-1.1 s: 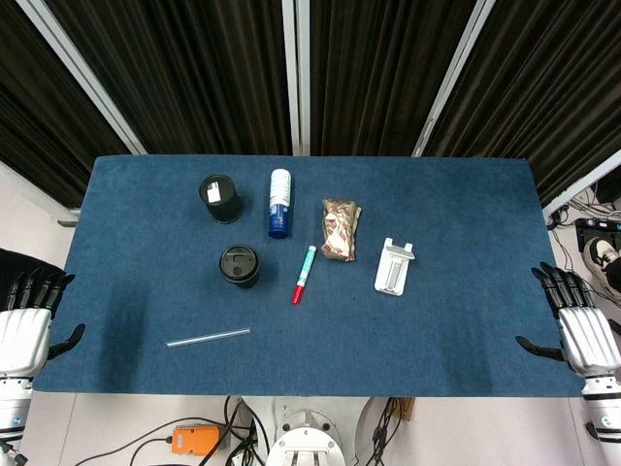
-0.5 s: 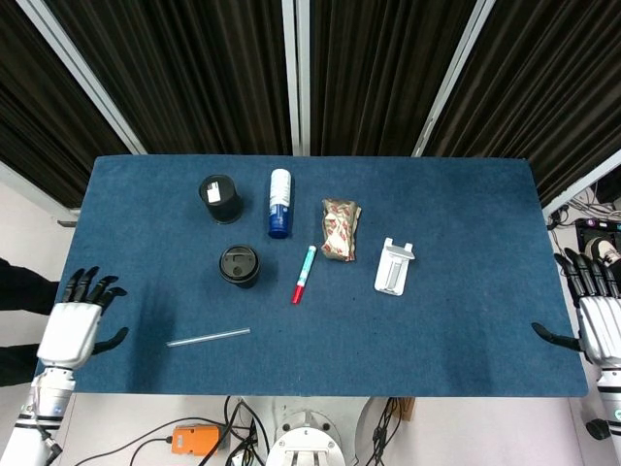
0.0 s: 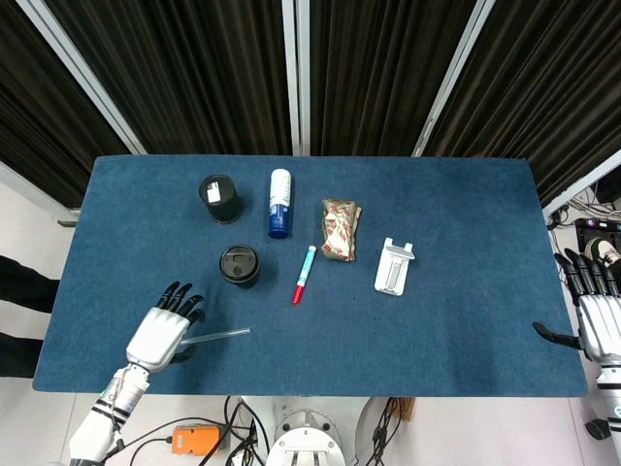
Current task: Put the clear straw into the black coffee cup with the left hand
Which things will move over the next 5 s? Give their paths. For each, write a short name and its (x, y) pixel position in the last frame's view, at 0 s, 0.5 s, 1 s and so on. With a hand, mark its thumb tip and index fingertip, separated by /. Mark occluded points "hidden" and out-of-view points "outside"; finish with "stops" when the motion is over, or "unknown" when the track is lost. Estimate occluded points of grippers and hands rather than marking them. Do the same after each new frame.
clear straw: (209, 338) (209, 338) (209, 338) (204, 335) (188, 320) (196, 279) (228, 239) (228, 245) (230, 247) (234, 255) (237, 267)
left robot hand: (193, 348)/(202, 315) (208, 344)/(218, 317) (211, 343)/(221, 319) (208, 338)/(217, 319) (197, 322)/(197, 310) (204, 280)/(203, 260) (230, 242)/(230, 207) (230, 248)/(230, 215) (232, 249)/(232, 216) (235, 257)/(235, 225) (230, 263)/(229, 229)
right robot hand: (535, 324)/(555, 255) (533, 325)/(554, 256) (531, 325)/(552, 257) (530, 326)/(550, 258) (524, 332)/(540, 264) (517, 337)/(529, 269) stops

